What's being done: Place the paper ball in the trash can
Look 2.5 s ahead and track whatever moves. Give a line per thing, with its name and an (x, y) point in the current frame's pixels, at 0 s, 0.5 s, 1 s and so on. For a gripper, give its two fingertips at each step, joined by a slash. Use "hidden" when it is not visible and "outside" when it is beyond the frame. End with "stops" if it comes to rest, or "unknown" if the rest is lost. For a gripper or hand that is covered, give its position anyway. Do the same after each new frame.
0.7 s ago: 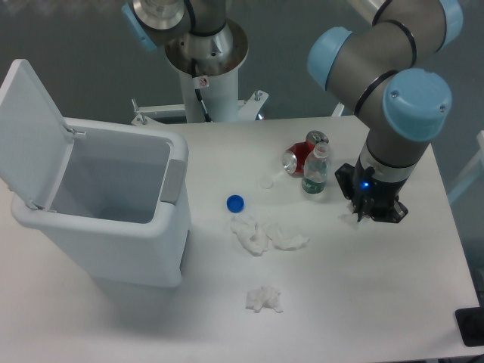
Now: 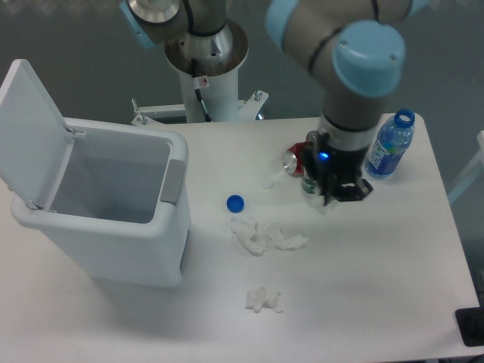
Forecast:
white paper ball: (320, 206) (245, 187) (168, 183) (135, 195) hidden hidden
gripper: (327, 198)/(325, 197) (247, 173)/(245, 172) (165, 179)/(163, 177) (147, 177)/(113, 146) (210, 186)/(167, 161) (327, 215)/(282, 192)

